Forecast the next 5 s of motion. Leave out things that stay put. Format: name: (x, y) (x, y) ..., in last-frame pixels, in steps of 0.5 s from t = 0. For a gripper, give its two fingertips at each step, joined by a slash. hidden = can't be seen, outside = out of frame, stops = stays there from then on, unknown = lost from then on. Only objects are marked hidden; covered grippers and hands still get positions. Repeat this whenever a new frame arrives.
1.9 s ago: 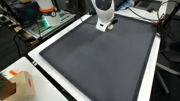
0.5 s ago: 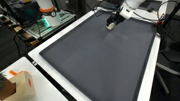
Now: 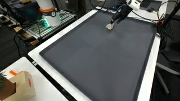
gripper: (111, 24)/(117, 23) (114, 22)/(118, 23) (118, 22)/(119, 22) (119, 24)/(119, 24) (118, 22)/(117, 22) (117, 21)/(115, 20) (117, 21)/(114, 20) (119, 18)/(115, 15) (120, 12)/(115, 8) (120, 8)/(115, 4) (118, 12)/(113, 7)

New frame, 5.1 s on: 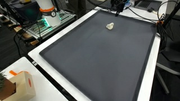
gripper: (116, 16)/(112, 11) (113, 25)/(109, 19) (111, 26)/(109, 22) (111, 24)/(111, 24) (111, 24)/(111, 24) (112, 25)/(112, 24) (114, 26)/(111, 23) (116, 25)/(112, 18) (115, 22)/(113, 14) (109, 24)/(110, 14) (104, 26)/(108, 16)

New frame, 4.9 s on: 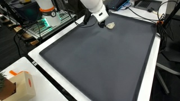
gripper: (105, 26)/(108, 16) (103, 26)/(108, 16) (102, 26)/(109, 18) (102, 27)/(110, 21) (103, 29)/(112, 24) (104, 30)/(114, 26) (106, 30)/(115, 27) (107, 28)/(116, 26) (108, 27)/(116, 26) (111, 26)/(117, 26) (113, 25)/(118, 25)

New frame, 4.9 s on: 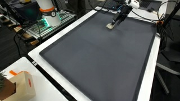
gripper: (113, 25)/(117, 25) (114, 24)/(118, 24) (116, 23)/(118, 23) (115, 23)/(116, 22) (114, 22)/(114, 21) (114, 20)/(113, 18) (116, 17)/(113, 14) (116, 12)/(114, 8) (119, 5)/(116, 0) (119, 4)/outside (118, 8)/(116, 3)

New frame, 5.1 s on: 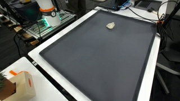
gripper: (118, 10)/(116, 5) (115, 20)/(113, 14) (114, 25)/(111, 19) (112, 26)/(111, 23) (112, 25)/(112, 25) (113, 25)/(112, 25) (113, 25)/(113, 25) (114, 26)/(113, 23) (116, 24)/(113, 19) (118, 16)/(117, 10) (112, 15)/(115, 7)

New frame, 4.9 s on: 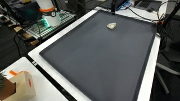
gripper: (114, 15)/(116, 7) (107, 17)/(113, 8) (102, 21)/(109, 14) (101, 23)/(109, 16) (101, 24)/(110, 18) (101, 24)/(110, 20) (101, 26)/(110, 22) (101, 28)/(110, 24) (102, 30)/(111, 24) (102, 31)/(111, 25) (104, 31)/(112, 25)

